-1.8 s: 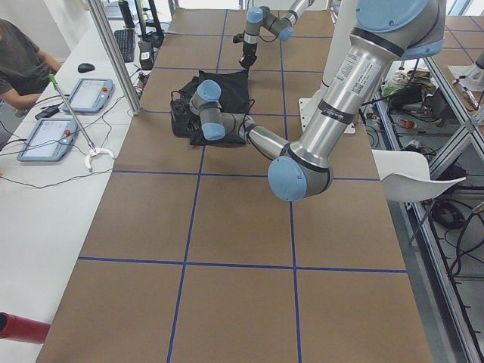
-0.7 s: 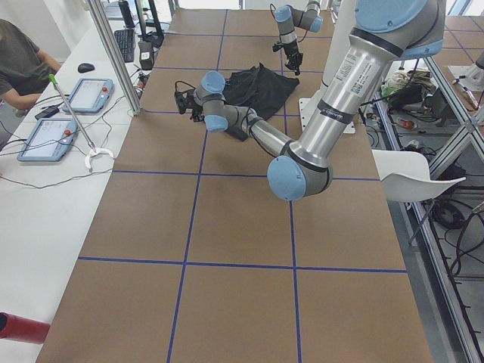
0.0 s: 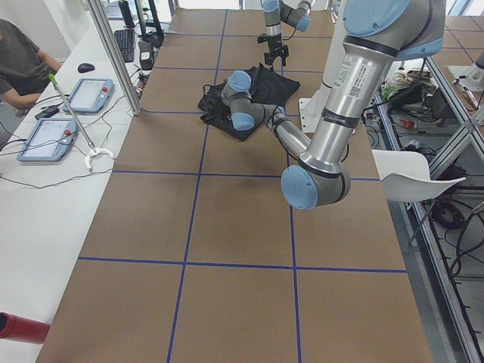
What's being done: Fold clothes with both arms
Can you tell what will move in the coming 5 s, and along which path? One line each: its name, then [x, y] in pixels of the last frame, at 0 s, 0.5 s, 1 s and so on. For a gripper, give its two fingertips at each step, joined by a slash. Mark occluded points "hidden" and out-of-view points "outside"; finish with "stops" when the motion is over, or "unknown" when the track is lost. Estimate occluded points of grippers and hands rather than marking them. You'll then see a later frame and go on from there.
black T-shirt: [249, 99] [249, 99] [249, 99] [249, 99] [249, 99] [249, 99] [249, 99] [245, 100] [235, 103] [225, 105] [218, 107]
robot's left gripper: [218, 118]/[214, 107] [239, 131]/[235, 121] [244, 137]/[240, 128] [244, 139]/[240, 131] [244, 139]/[240, 131] [244, 140]/[240, 132] [243, 138]/[241, 134] [241, 133]/[241, 133] [213, 126]/[212, 126] [180, 116]/[180, 116] [165, 116]/[165, 115]
robot's right gripper: [279, 72]/[288, 67] [248, 66]/[260, 63] [240, 64]/[252, 61] [239, 63]/[252, 60] [239, 63]/[252, 61] [239, 63]/[251, 61] [239, 63]/[251, 61] [239, 63]/[251, 61] [237, 63]/[250, 60] [236, 62]/[248, 59] [233, 63]/[246, 60]

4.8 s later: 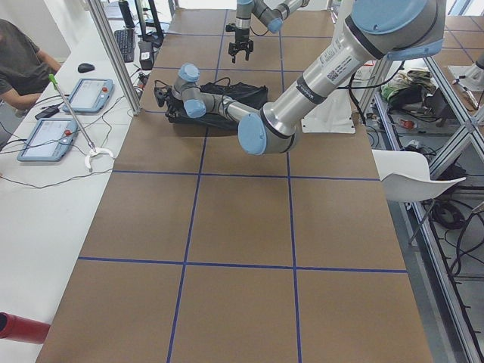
robot's left gripper: [169, 115]/[169, 115] [163, 117]/[161, 109] [171, 113]/[169, 101] [182, 122]/[180, 110] [184, 125]/[182, 112] stops
robot's right gripper: [235, 62]/[247, 60] [231, 67]/[243, 64] [235, 78]/[245, 74] [246, 87]/[249, 82] [254, 92]/[253, 86] [257, 91]/[256, 87] [258, 87]/[258, 87] [261, 89]/[260, 88] [263, 91]/[260, 86] [263, 92]/[262, 89] [261, 88]/[260, 88]

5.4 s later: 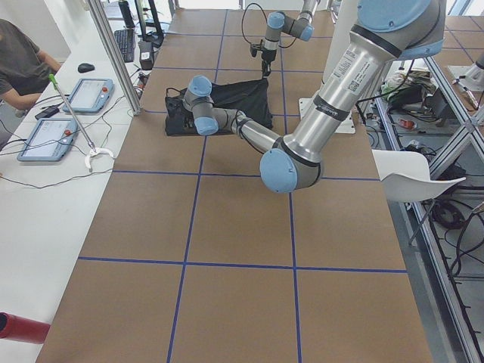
robot's left gripper: [185, 128]/[183, 115] [185, 126]/[183, 113] [187, 127]/[184, 114] [199, 131]/[197, 117] [208, 136]/[205, 123] stops
robot's right gripper: [264, 81]/[264, 81] [274, 81]/[274, 81] [275, 82]/[275, 78] [259, 87]/[259, 79] [236, 98]/[236, 88] [223, 102]/[223, 93] [221, 103]/[221, 95] [221, 101]/[221, 97] [220, 98]/[220, 98] [224, 89]/[224, 89] [226, 84]/[226, 84]

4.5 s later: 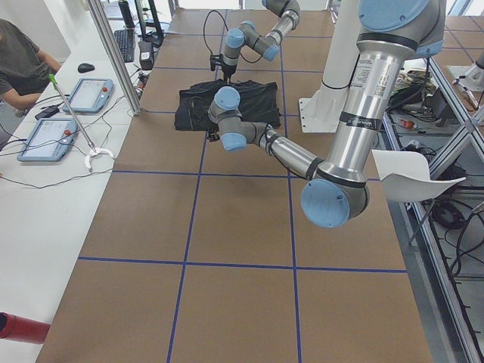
robot's right gripper: [225, 88]/[225, 88] [226, 84]/[226, 84] [224, 82]/[224, 82] [224, 84]/[224, 79] [231, 84]/[230, 73] [241, 89]/[240, 80] [246, 92]/[245, 84] [247, 91]/[247, 88] [248, 86]/[248, 86] [247, 84]/[247, 84] [245, 82]/[245, 82]

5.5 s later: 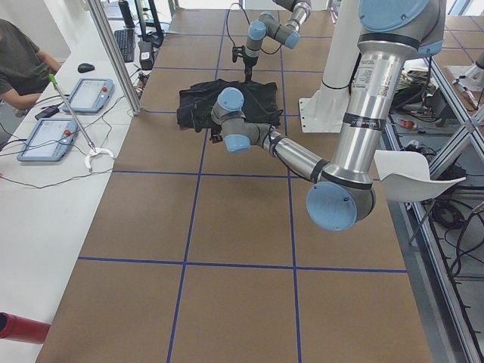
robot's left gripper: [212, 138]/[209, 124] [213, 136]/[210, 122] [212, 134]/[210, 119] [212, 131]/[209, 117] [212, 128]/[210, 114] [212, 128]/[210, 113] [213, 127]/[211, 112] [214, 127]/[213, 112] stops
robot's right gripper: [247, 82]/[246, 74] [250, 84]/[256, 74] [254, 88]/[264, 82] [260, 86]/[271, 81] [263, 85]/[274, 80] [262, 86]/[274, 82] [262, 88]/[273, 84] [262, 88]/[272, 84] stops

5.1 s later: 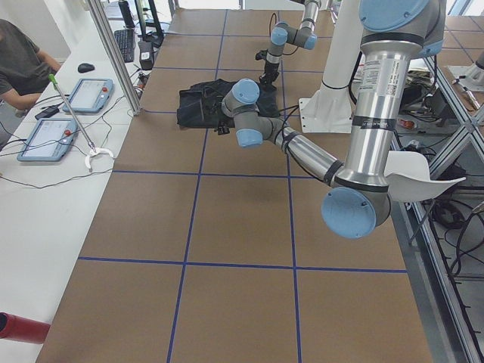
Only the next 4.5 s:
robot's left gripper: [216, 130]/[214, 115] [217, 130]/[214, 115] [217, 130]/[215, 115] [226, 120]/[222, 106] [256, 121]/[249, 109] [271, 125]/[265, 114] [282, 125]/[276, 114] stops
robot's right gripper: [264, 89]/[270, 86] [267, 87]/[267, 87] [269, 84]/[269, 84] [271, 83]/[272, 83] stops

